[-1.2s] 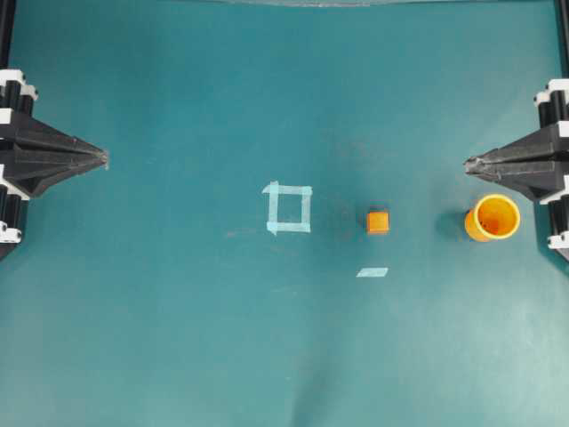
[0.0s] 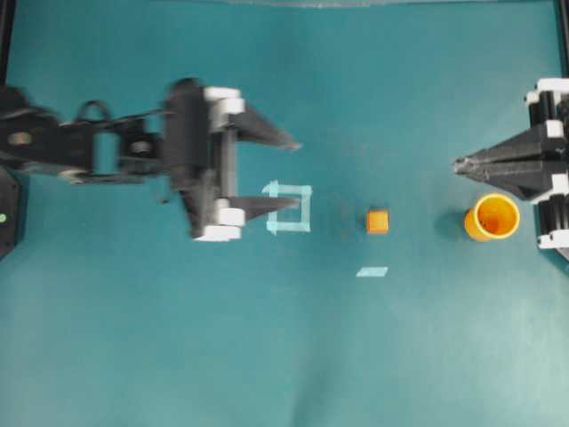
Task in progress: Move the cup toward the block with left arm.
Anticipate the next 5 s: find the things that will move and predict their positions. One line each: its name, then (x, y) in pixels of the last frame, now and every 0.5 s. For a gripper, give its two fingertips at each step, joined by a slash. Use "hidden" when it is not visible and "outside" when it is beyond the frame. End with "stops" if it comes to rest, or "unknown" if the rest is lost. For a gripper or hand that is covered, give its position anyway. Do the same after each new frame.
orange cup: (493, 218) (493, 218) (493, 218) (493, 218) (493, 218) (493, 218) (492, 218) (475, 226) (448, 226) (420, 219) (392, 211)
left gripper: (300, 146)/(300, 203) (362, 153)/(364, 206) (424, 160)/(427, 209) (444, 174)/(449, 225) (465, 188)/(469, 242) (486, 192)/(490, 246) (494, 194)/(498, 245) (480, 202)/(480, 250) (453, 203)/(452, 250) (423, 197)/(425, 244) (394, 191)/(399, 239)

